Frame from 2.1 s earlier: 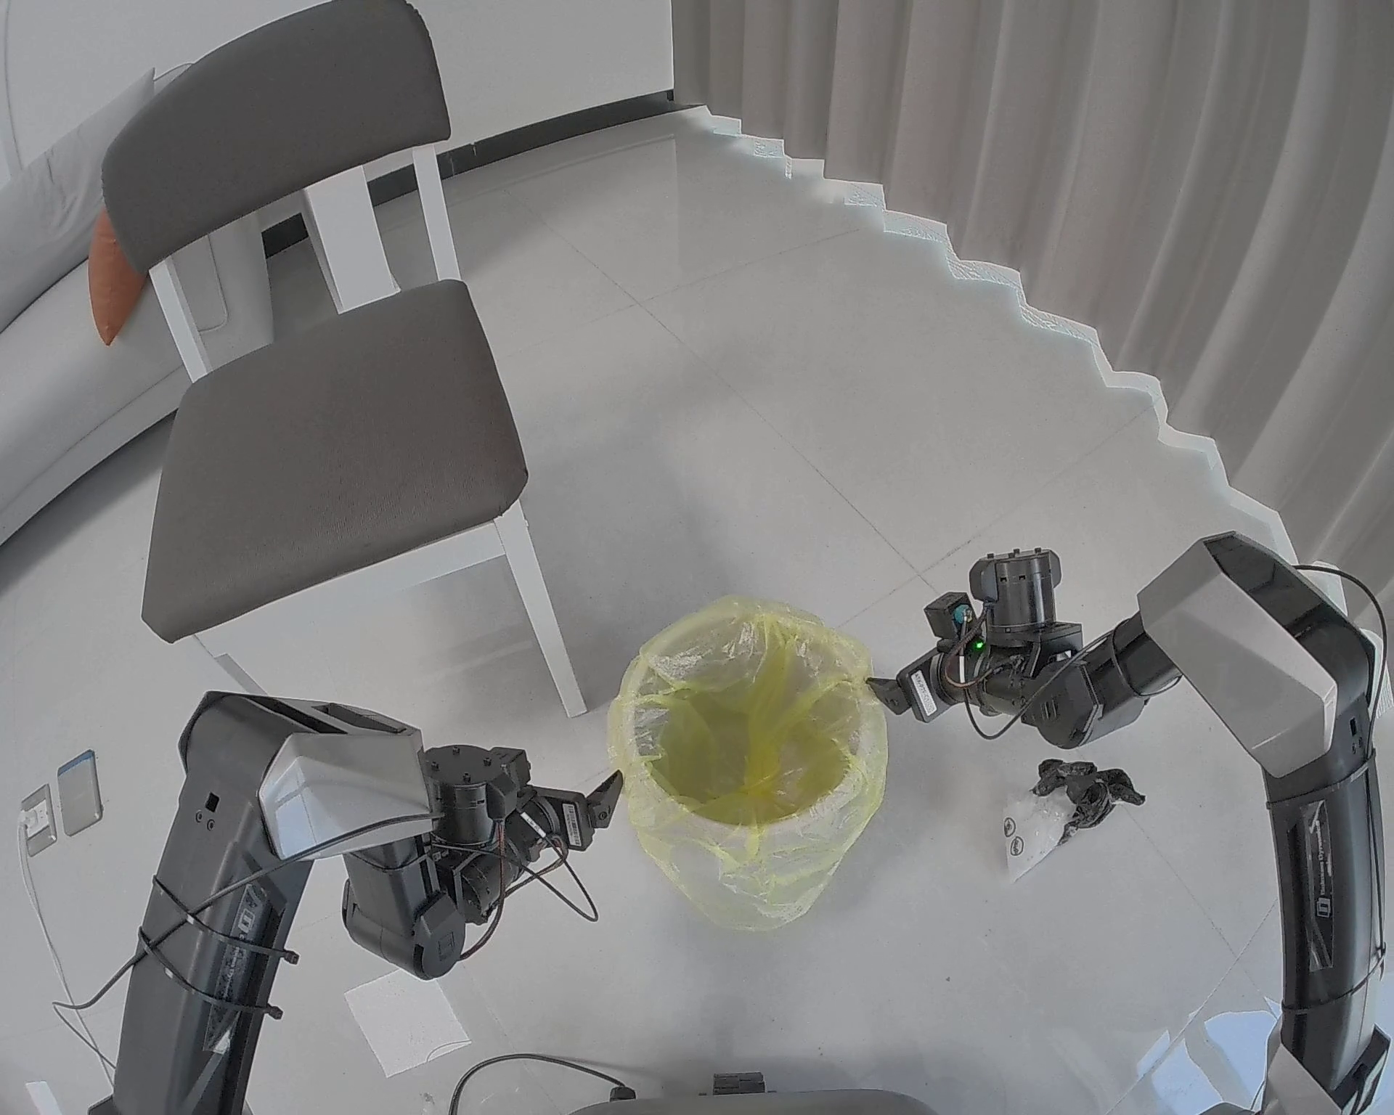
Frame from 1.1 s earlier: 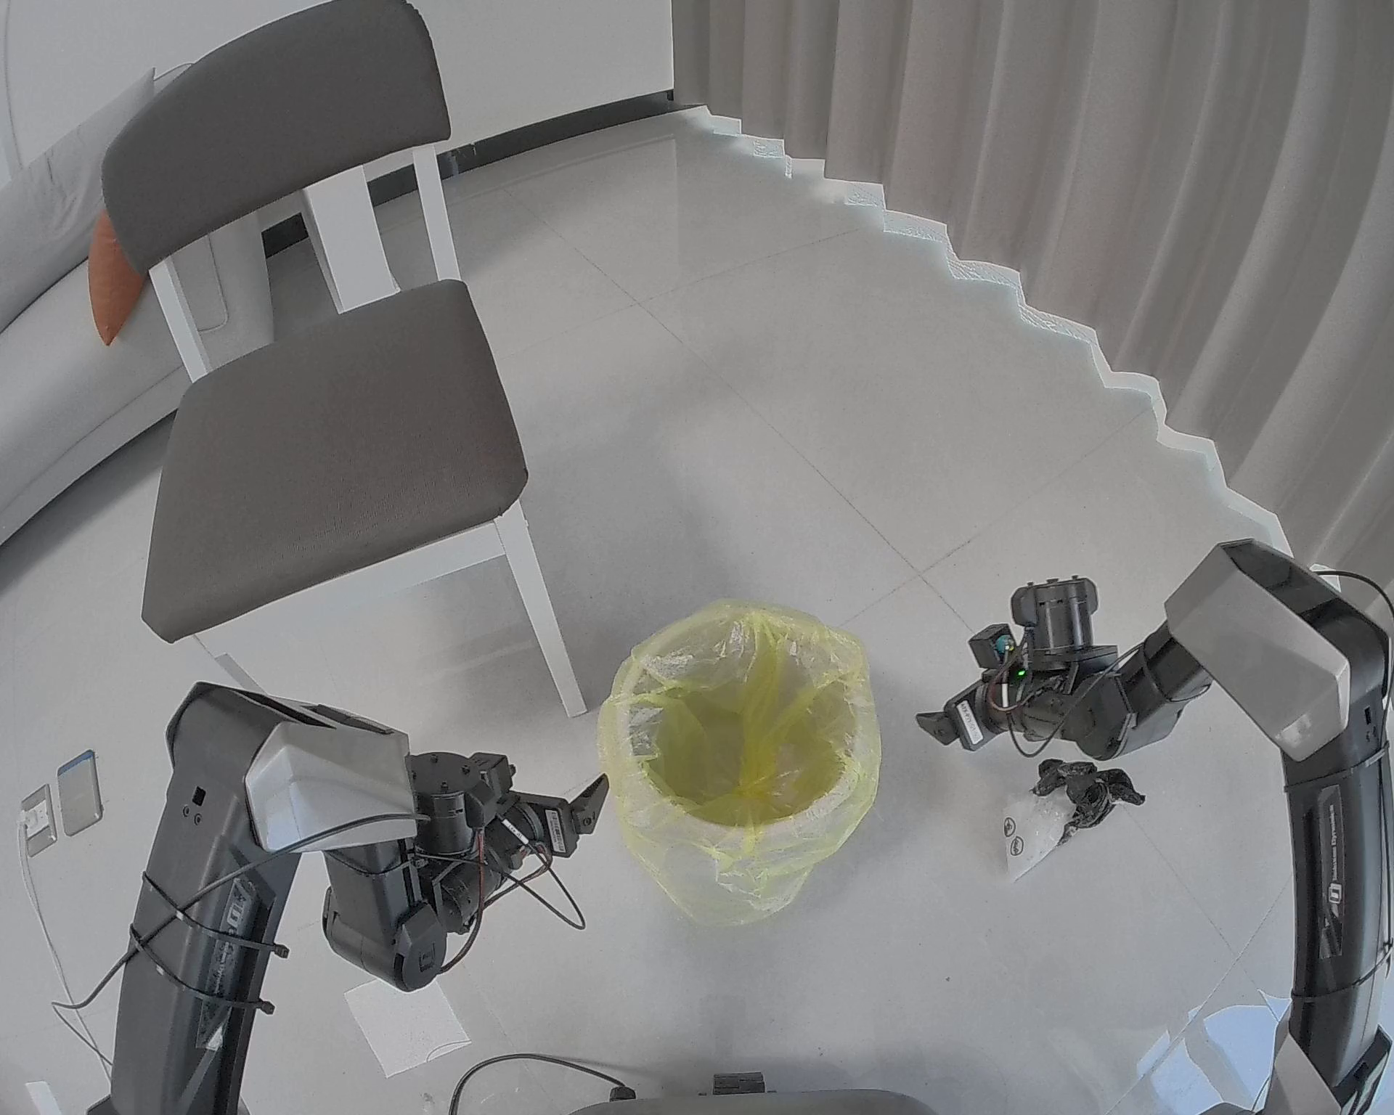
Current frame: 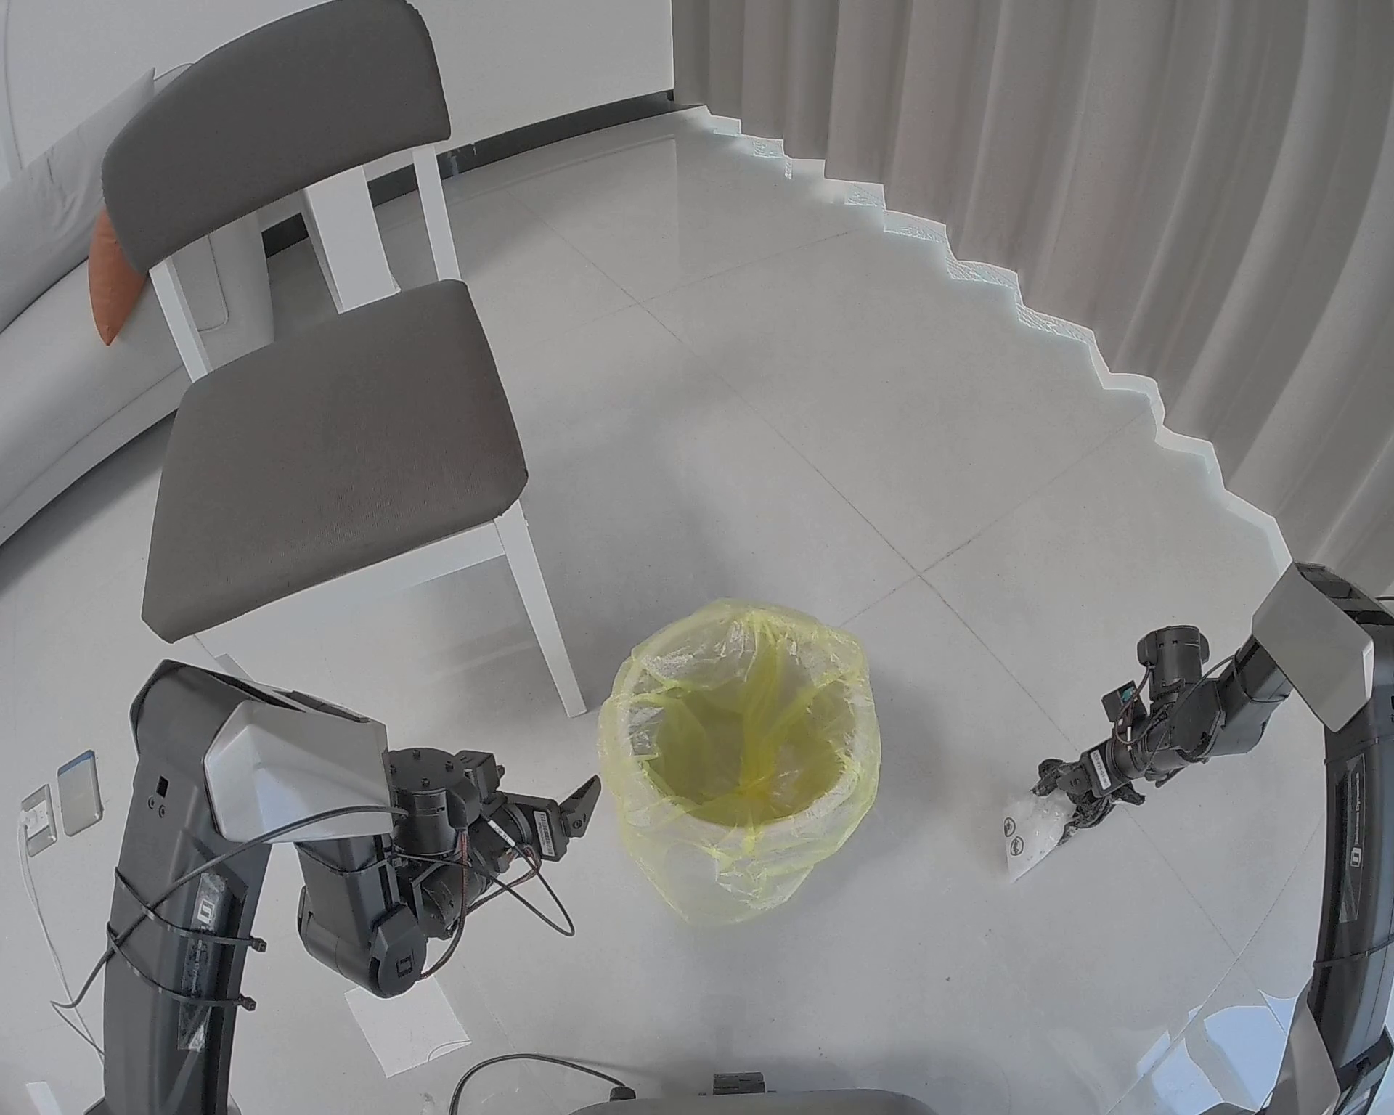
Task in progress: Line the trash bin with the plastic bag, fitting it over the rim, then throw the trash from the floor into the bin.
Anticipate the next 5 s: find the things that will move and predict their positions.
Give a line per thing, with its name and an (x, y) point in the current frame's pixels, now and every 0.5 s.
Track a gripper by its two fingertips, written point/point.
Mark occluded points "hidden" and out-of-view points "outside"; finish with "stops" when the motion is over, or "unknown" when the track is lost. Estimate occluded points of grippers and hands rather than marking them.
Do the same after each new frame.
crumpled black and white wrapper: (1061, 810) (1061, 810) (1061, 810) (1060, 811) (1061, 811) (1069, 803) (1050, 778) (986, 738) (922, 698) (851, 680) (774, 682)
robot's left gripper: (506, 774)/(597, 787) (506, 774)/(598, 787) (511, 773)/(603, 787) (512, 772)/(604, 786) (512, 774)/(604, 788) (511, 776)/(603, 790) (504, 778)/(599, 793) (486, 777)/(584, 791) (470, 772)/(571, 785) (480, 761)/(584, 775) (483, 761)/(589, 777)
robot's right gripper: (1067, 781)/(1130, 747) (1083, 774)/(1144, 742) (1084, 793)/(1144, 761) (1110, 782)/(1116, 779) (1112, 784)/(1115, 782) (1118, 778)/(1121, 777) (1110, 748)/(1114, 746) (1086, 678)/(1089, 675) (1034, 619)/(1038, 615) (925, 623)/(929, 618) (831, 633)/(834, 628)

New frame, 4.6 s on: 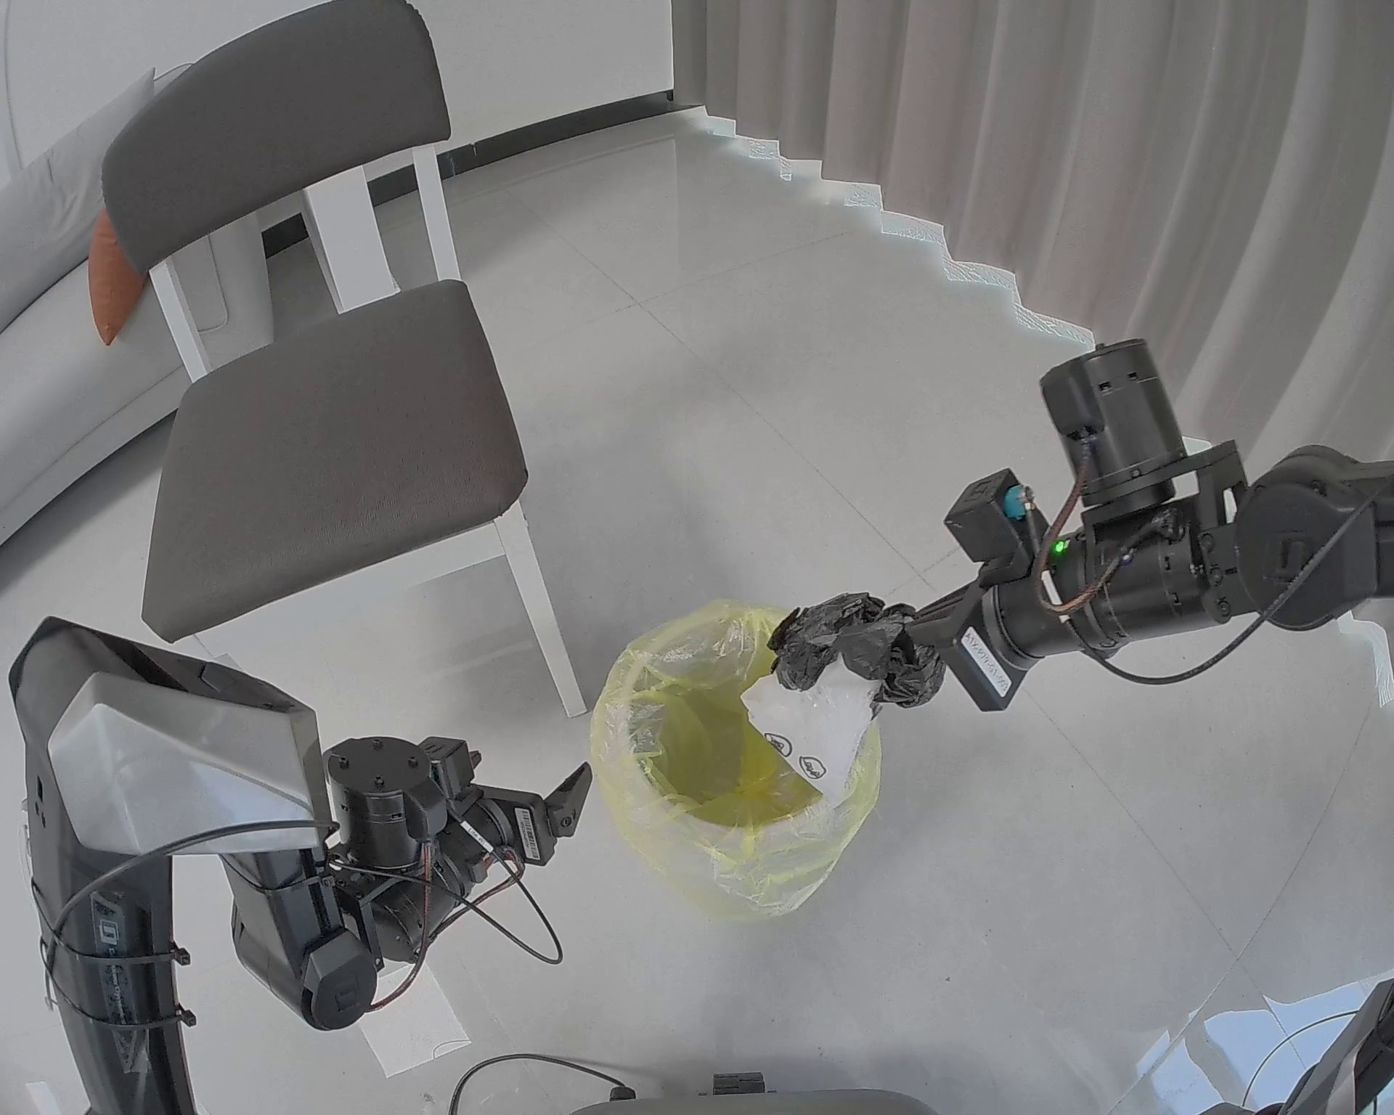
crumpled black and white wrapper: (839, 686) (764, 682) (745, 703) (744, 746) (741, 760) stops
robot's left gripper: (482, 761)/(586, 776) (483, 761)/(589, 777) (478, 766)/(584, 781) (475, 770)/(580, 784) (472, 770)/(577, 782) (469, 767)/(575, 778) (469, 765)/(575, 775) (485, 784)/(590, 795) (488, 771)/(595, 786) (441, 709)/(555, 733) (306, 643)/(420, 664)
robot's right gripper: (912, 628)/(916, 623) (823, 636)/(827, 632) (797, 669)/(800, 665) (789, 715)/(793, 711) (783, 746)/(786, 742) (781, 761)/(784, 757) (751, 785)/(813, 714) (776, 745)/(843, 672) (886, 682)/(967, 612) (1136, 609)/(1224, 559) (1320, 633)/outside

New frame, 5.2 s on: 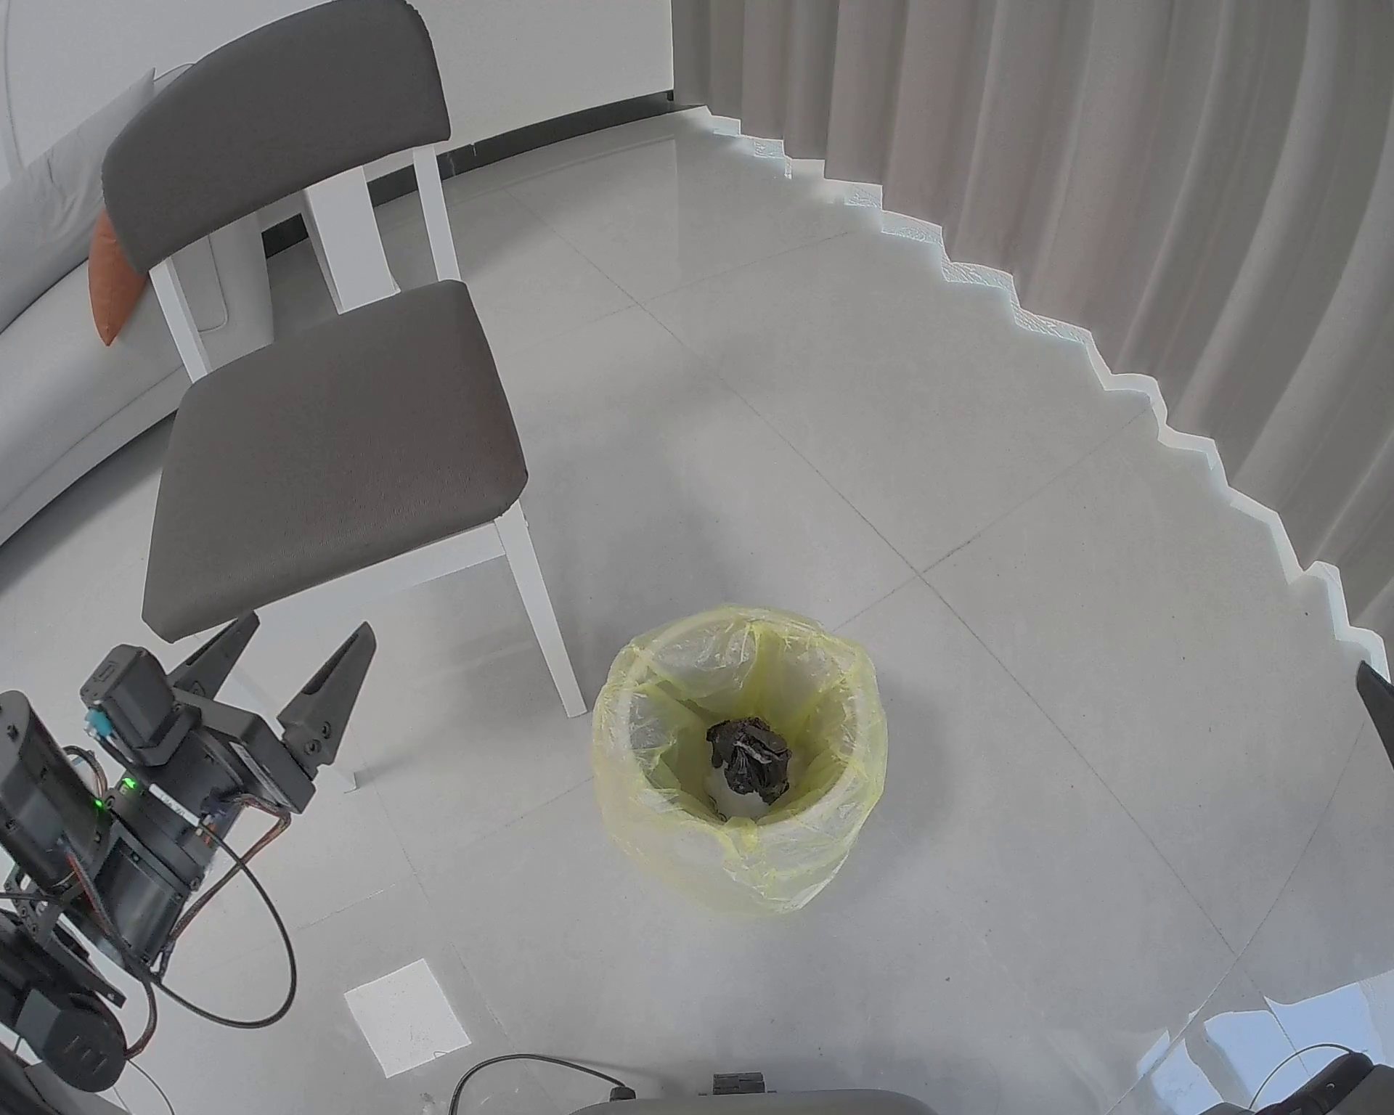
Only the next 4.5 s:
robot's left gripper: (259, 625)/(370, 644) (171, 618)/(269, 644) (84, 711)/(161, 767) (6, 802)/(64, 866) outside/(13, 858) (26, 906)/(102, 929) (50, 927)/(139, 961) (64, 934)/(158, 976) stops
robot's right gripper: (1368, 664)/outside outside outside (1366, 896)/outside (1340, 908)/outside (1345, 903)/outside (1351, 896)/outside (1360, 888)/outside (1322, 927)/(1388, 886) (1315, 934)/(1386, 885)

